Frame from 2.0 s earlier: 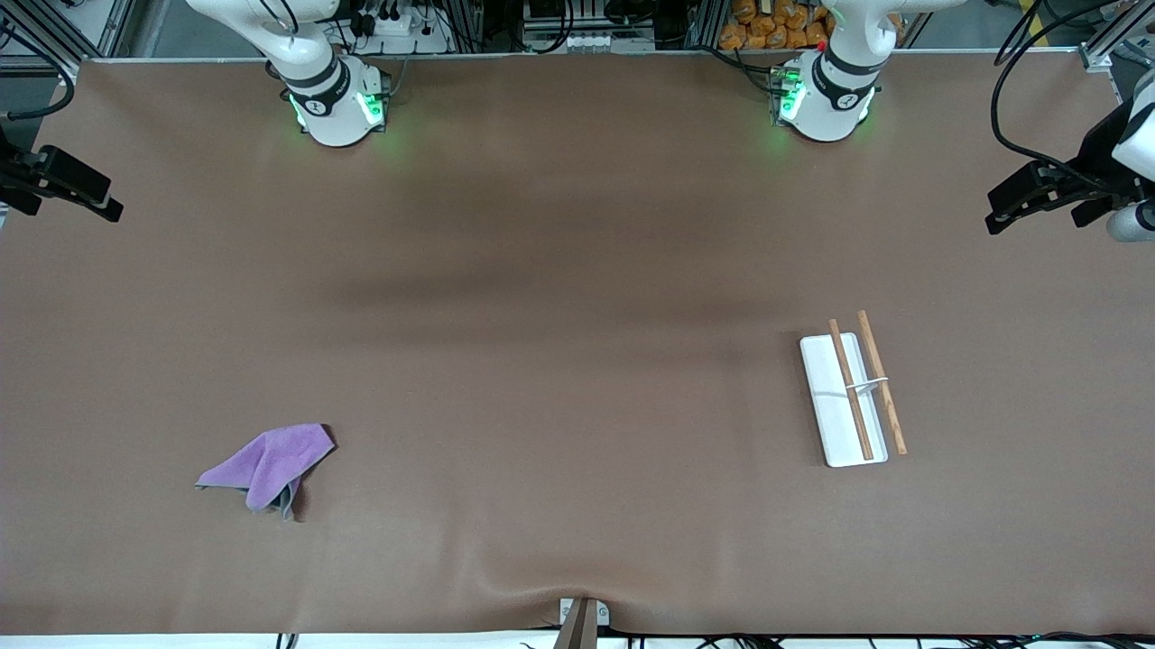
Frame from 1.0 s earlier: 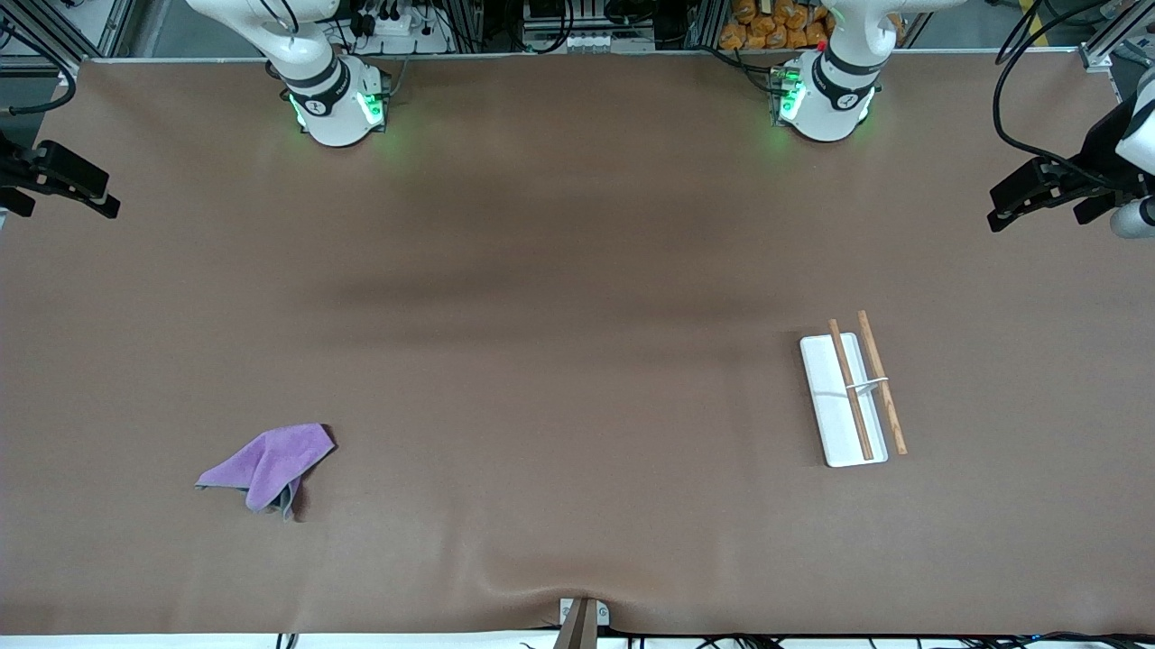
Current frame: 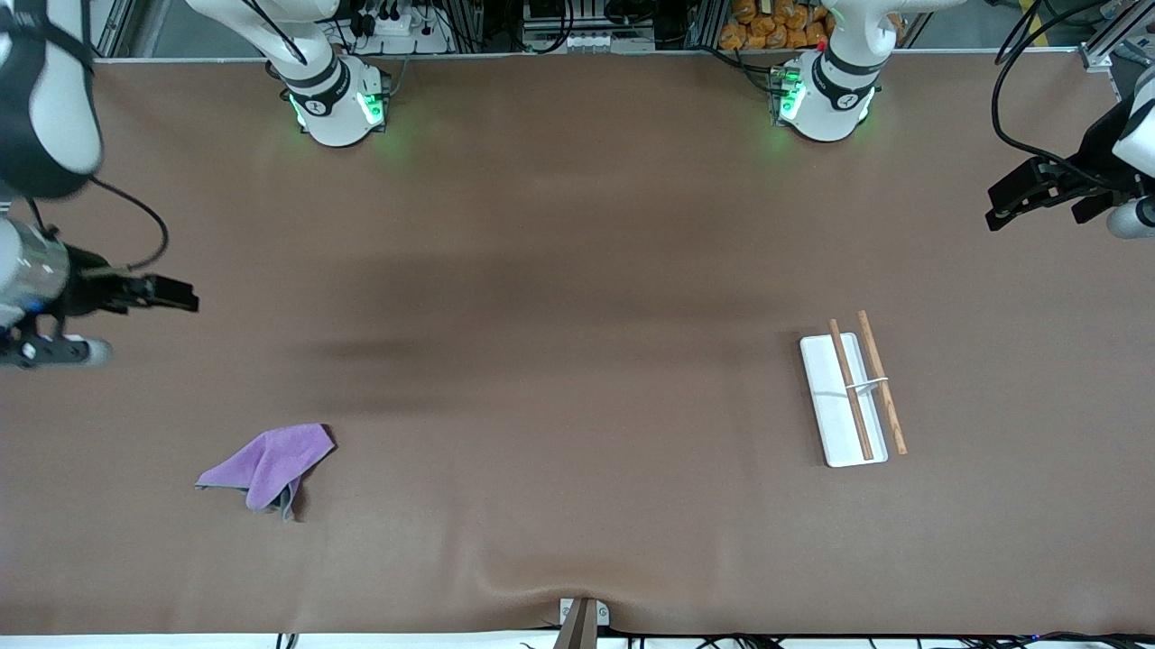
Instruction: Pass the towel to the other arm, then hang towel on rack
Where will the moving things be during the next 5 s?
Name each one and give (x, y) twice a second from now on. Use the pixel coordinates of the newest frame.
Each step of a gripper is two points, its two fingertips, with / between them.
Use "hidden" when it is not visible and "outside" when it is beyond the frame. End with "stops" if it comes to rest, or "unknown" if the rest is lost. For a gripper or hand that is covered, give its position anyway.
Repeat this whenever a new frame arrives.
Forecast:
purple towel: (272, 463) (272, 463) (272, 463) (272, 463) (272, 463) (272, 463) (272, 463) (274, 463) (275, 463) (290, 464) (375, 440)
robot's left gripper: (993, 225)/(1072, 217) (993, 226)/(1071, 218) (991, 232)/(1069, 224) (990, 234)/(1068, 226) (990, 234)/(1067, 226) (989, 234)/(1067, 226) (991, 234)/(1069, 226) (994, 234)/(1072, 226) (1004, 235)/(1081, 226) stops
robot's right gripper: (130, 308)/(195, 306) (183, 389)/(241, 379) (226, 441)/(277, 434) (229, 453)/(278, 452) (202, 460)/(249, 466) (187, 476)/(231, 486) (201, 475)/(244, 485) (247, 468)/(289, 477) (265, 470)/(280, 473) (281, 470)/(281, 471) (353, 432)/(354, 432)

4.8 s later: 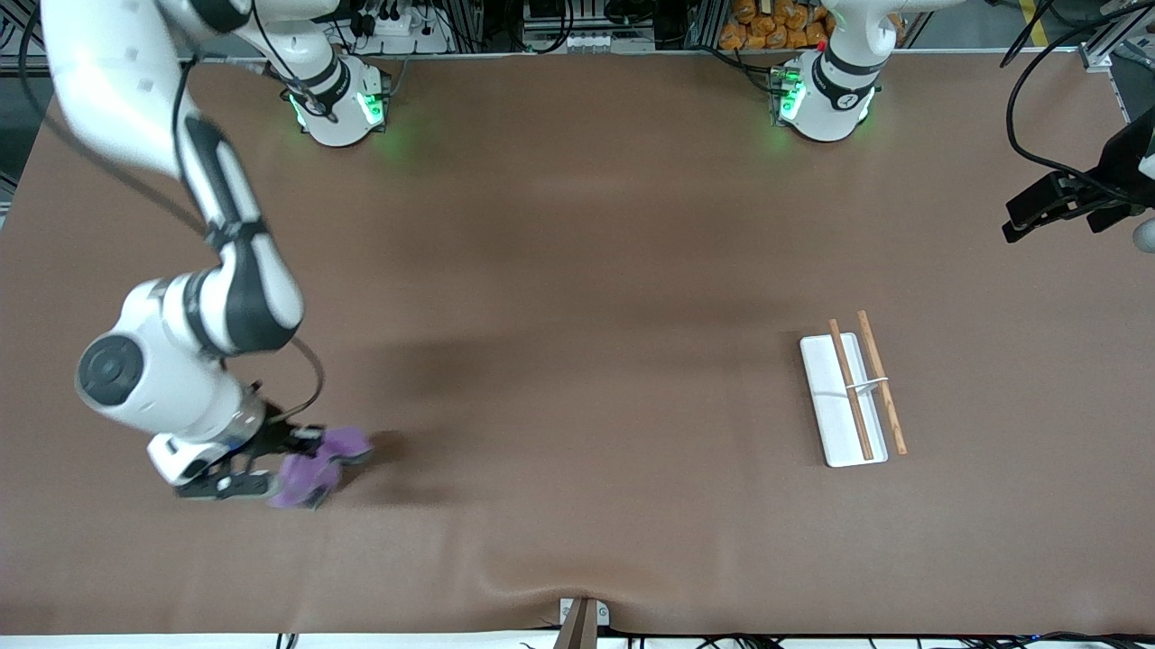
purple towel: (316, 465) (489, 391) (634, 302) (649, 281) stops
robot's left gripper: (1010, 236)/(1087, 226) (1013, 236)/(1090, 226) (992, 244)/(1066, 235) (923, 264)/(978, 248) (809, 271)/(856, 247) (744, 278)/(785, 246) (704, 280)/(737, 251) (691, 280)/(717, 256) (680, 273)/(703, 251) (686, 259)/(691, 254) (696, 261)/(698, 260)
robot's right gripper: (310, 452)/(311, 452) (484, 377)/(485, 376) (648, 268)/(648, 267) (680, 240)/(681, 239) (673, 250)/(674, 249) stops

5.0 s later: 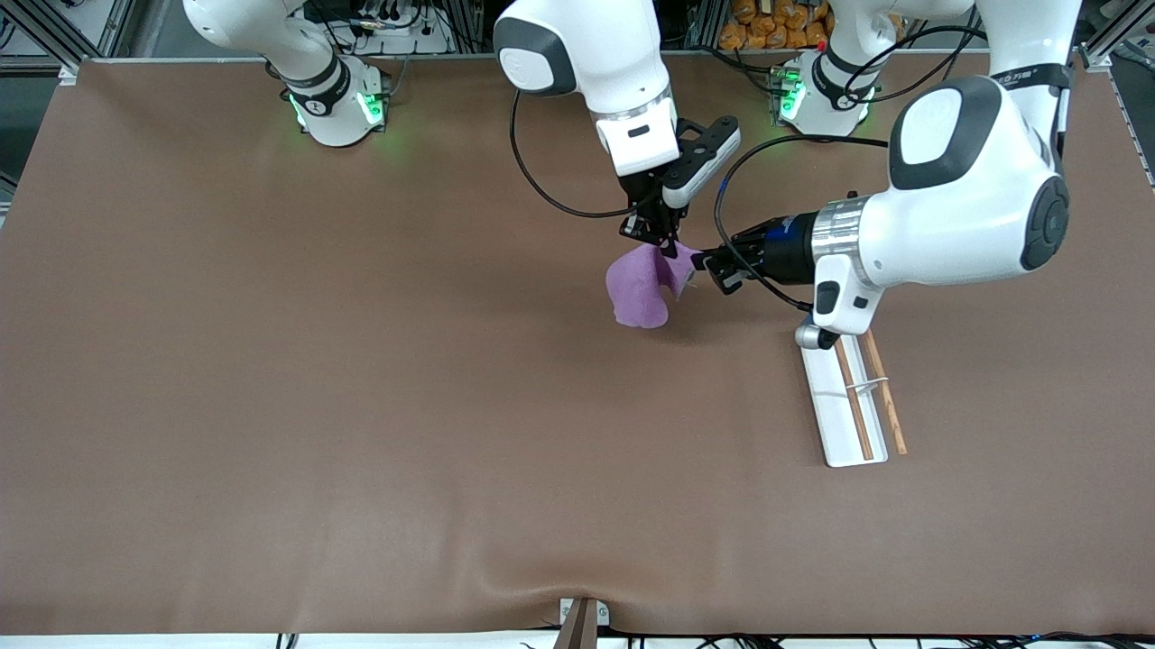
purple towel: (644, 283) (703, 310) (760, 342) (811, 383) (849, 390) (866, 389) (862, 387) stops
robot's left gripper: (696, 261)/(697, 260) (750, 287)/(752, 286) (808, 324)/(810, 324) (845, 361)/(847, 362) (922, 373)/(924, 373) (952, 363)/(953, 364) (987, 357)/(988, 358) (981, 354)/(995, 360) (1005, 342)/(1063, 362) (1010, 303)/(1079, 307) (1014, 292)/(1084, 290)
robot's right gripper: (671, 255)/(672, 254) (653, 267)/(678, 239) (545, 313)/(594, 278) (352, 390)/(422, 369) (203, 382)/(277, 377) (111, 318)/(182, 318) (108, 237)/(177, 237) (97, 203)/(168, 200) (62, 232)/(136, 230) (28, 237)/(107, 237) (15, 232)/(96, 233)

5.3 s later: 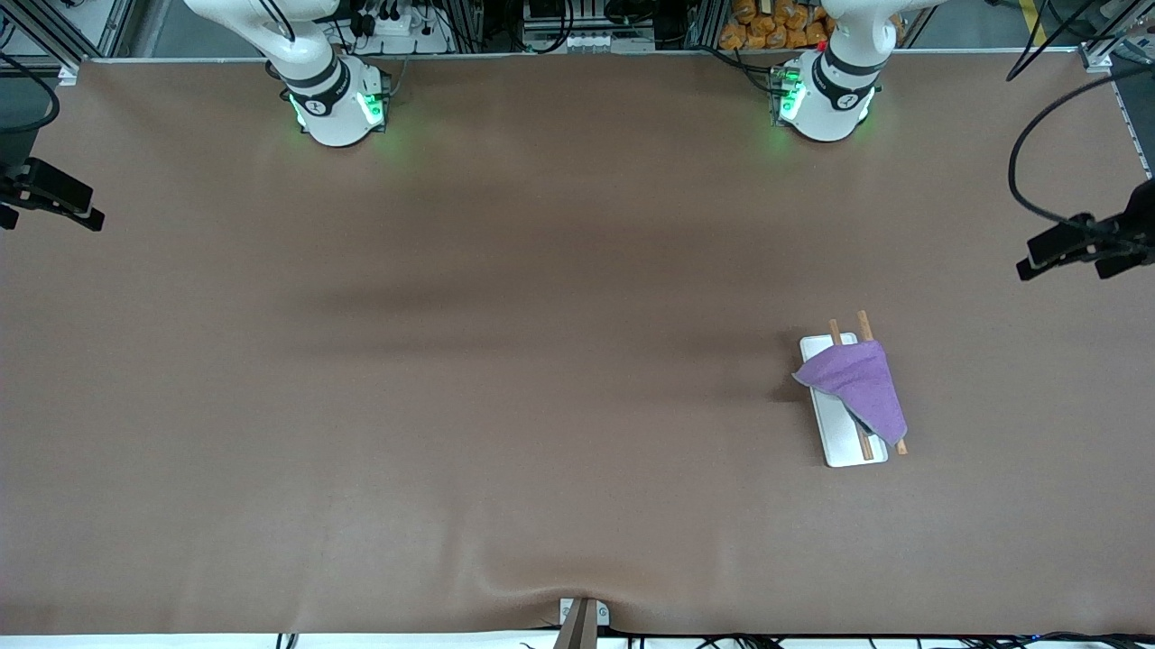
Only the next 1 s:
robot's left gripper: (1023, 273)/(1096, 270) (1006, 241)/(1087, 239) (1004, 230)/(1084, 226)

